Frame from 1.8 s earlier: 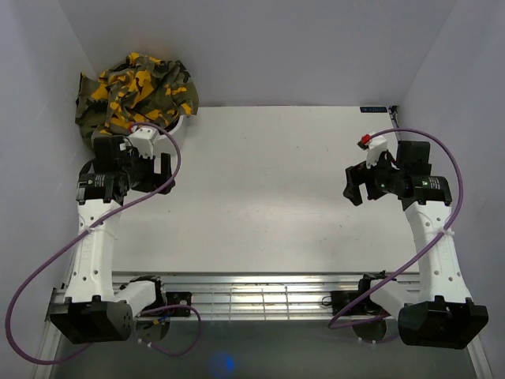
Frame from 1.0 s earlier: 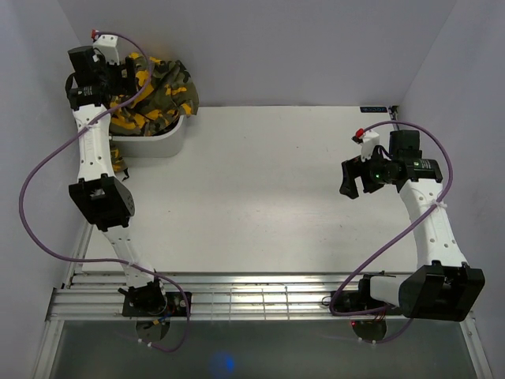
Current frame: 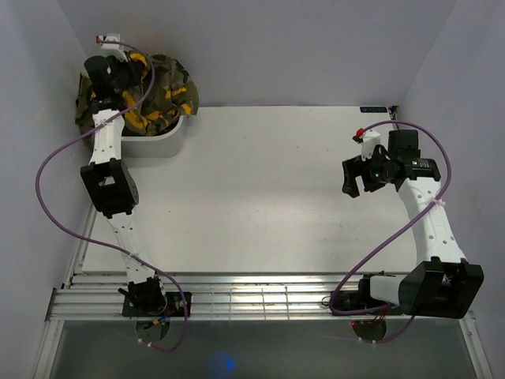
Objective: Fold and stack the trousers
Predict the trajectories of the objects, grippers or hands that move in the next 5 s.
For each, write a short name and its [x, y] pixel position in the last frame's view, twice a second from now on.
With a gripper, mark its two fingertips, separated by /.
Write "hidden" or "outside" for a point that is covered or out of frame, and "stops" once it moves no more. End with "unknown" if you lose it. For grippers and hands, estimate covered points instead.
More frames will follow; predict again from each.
orange camouflage trousers: [137, 97] [178, 142] [218, 188] [254, 224] [248, 220] [242, 218] [242, 213] [268, 212] [282, 210] stops
robot's left gripper: [143, 63]/[143, 63] outside [232, 100]/[232, 100] [232, 138]/[232, 138] [215, 161]/[215, 161] [216, 165]/[219, 164] [207, 169]/[207, 169] [289, 194]/[289, 194] [222, 153]/[240, 157] [233, 195]/[239, 216] [272, 273]/[261, 296]
robot's right gripper: [344, 189]/[365, 180] [342, 175]/[364, 163] [331, 185]/[351, 168] [327, 206]/[344, 191] [293, 222]/[305, 204] [282, 232]/[289, 208] [312, 157]/[312, 157] [384, 141]/[384, 141] [386, 141]/[402, 124] [383, 198]/[401, 185] [365, 206]/[382, 203]

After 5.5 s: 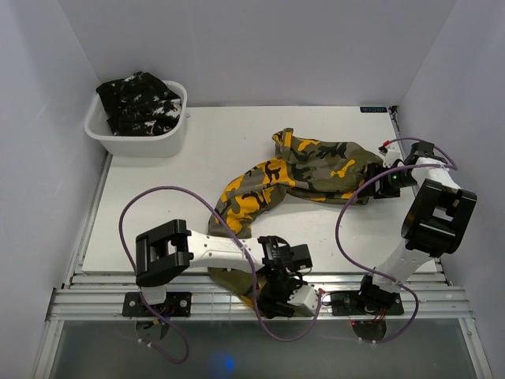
orange camouflage trousers: [281, 207] [281, 198] [282, 187] [285, 185] [292, 195] [297, 203] [298, 204] [300, 205] [297, 207] [282, 213] [275, 219]
robot's left gripper: [281, 303]/[271, 319] [267, 315]/[267, 315] [233, 199]/[233, 199] [137, 180]/[137, 180] [141, 221]/[141, 221] [190, 162]/[206, 178] [284, 143]/[297, 150] [305, 154]/[317, 159] [249, 129]/[261, 134] [220, 133]/[235, 136] [251, 158]/[265, 169]
robot's right gripper: [359, 196]/[374, 197] [358, 193]/[371, 195] [362, 197]/[363, 197] [398, 169]/[398, 169] [409, 208]/[409, 208] [410, 218]/[410, 218] [402, 236]/[403, 235] [412, 171]/[435, 156] [348, 177]/[357, 166] [332, 173]/[332, 173] [340, 251]/[340, 227]

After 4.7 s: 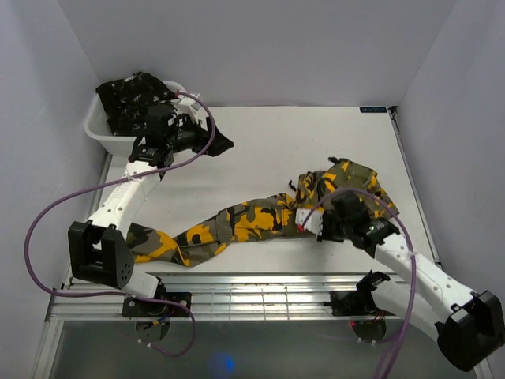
orange camouflage trousers: [275, 216] [275, 219] [275, 219] [273, 219] [267, 218] [250, 211] [220, 227] [219, 227] [219, 227] [223, 225] [228, 225]
robot's left gripper: [218, 139]/[234, 143] [282, 170]/[294, 181] [305, 158]/[317, 163] [316, 192]/[320, 194] [299, 177]/[299, 177] [225, 170]/[225, 170] [191, 197]/[206, 211] [211, 162]/[224, 177] [221, 184]/[232, 196] [222, 170]/[236, 182] [242, 194]/[253, 204]
robot's right gripper: [324, 226]/[324, 226] [341, 239]/[346, 213] [361, 174]/[380, 153] [340, 169]/[355, 157] [353, 179]/[353, 179] [372, 184]/[372, 184] [389, 184]/[390, 184] [315, 185]/[327, 173] [295, 193]/[300, 190] [309, 187]/[309, 187] [314, 193]/[314, 193]

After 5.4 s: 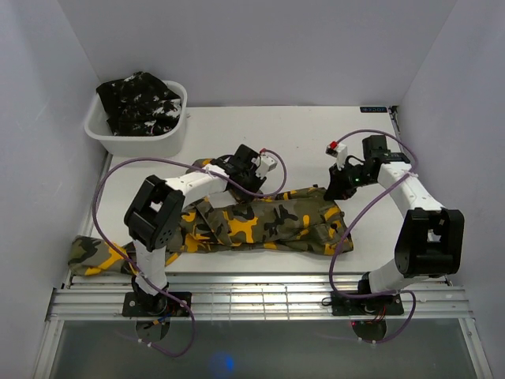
orange camouflage trousers: [232, 226] [235, 229] [235, 229] [254, 223] [264, 214] [269, 214] [287, 203] stops
robot's left gripper: [247, 195]/[252, 199] [236, 174]/[249, 183] [255, 195]/[265, 204] [208, 157]/[208, 157] [57, 171]/[57, 171] [55, 185]/[55, 185] [106, 163]/[106, 163] [93, 162]/[116, 159] [170, 218]/[181, 232] [177, 225]/[183, 241] [159, 198]/[159, 198]
robot's right gripper: [325, 197]/[325, 197] [336, 207]/[336, 207] [337, 213]/[337, 213] [365, 201]/[365, 201] [393, 196]/[393, 196] [394, 187]/[394, 187] [406, 164]/[406, 164] [396, 162]/[419, 154] [386, 243]/[396, 225] [386, 235]/[389, 223] [397, 196]/[397, 196]

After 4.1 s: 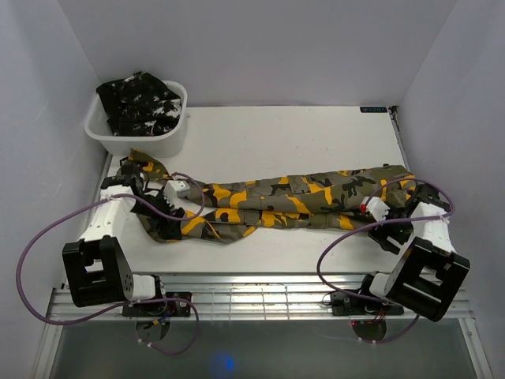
orange camouflage trousers: [284, 204] [284, 202] [284, 200] [282, 202] [276, 208] [276, 208] [277, 206] [279, 201] [275, 202] stops
robot's left gripper: [172, 221]/[182, 237] [177, 228]/[181, 238] [150, 189]/[150, 189] [159, 239]/[160, 246] [148, 185]/[159, 202] [170, 200]/[179, 211] [172, 203]/[172, 203] [138, 174]/[138, 174] [128, 228]/[133, 239] [123, 209]/[128, 220] [138, 214]/[141, 223]
robot's right gripper: [384, 248]/[393, 229] [387, 229]/[387, 228] [396, 195]/[396, 195] [396, 210]/[396, 210] [393, 225]/[393, 225] [393, 225]/[393, 225] [393, 223]/[393, 223] [397, 214]/[397, 214] [396, 218]/[396, 218] [396, 220]/[396, 220] [398, 223]/[398, 223]

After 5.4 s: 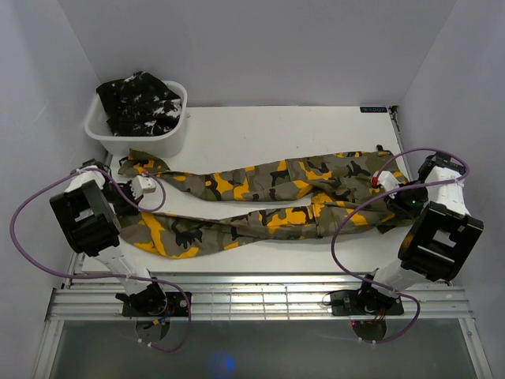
orange camouflage trousers: [273, 202] [273, 208] [272, 213] [270, 214] [270, 214] [270, 214] [270, 215] [270, 215] [269, 217] [266, 222] [264, 223]
robot's left gripper: [137, 212]/[137, 212] [106, 160]/[106, 160] [95, 246]/[103, 252] [99, 206]/[113, 219] [127, 170]/[140, 176] [126, 165]/[137, 174] [132, 170]/[140, 180] [130, 172]/[134, 178] [118, 169]/[118, 169] [119, 178]/[120, 179] [110, 169]/[119, 176]
robot's right gripper: [399, 219]/[399, 219] [394, 210]/[394, 210] [389, 260]/[392, 239] [388, 225]/[396, 212] [388, 230]/[395, 220] [362, 199]/[368, 190] [361, 205]/[369, 197] [363, 205]/[370, 197] [368, 206]/[374, 199] [380, 209]/[386, 202] [381, 209]/[387, 202]

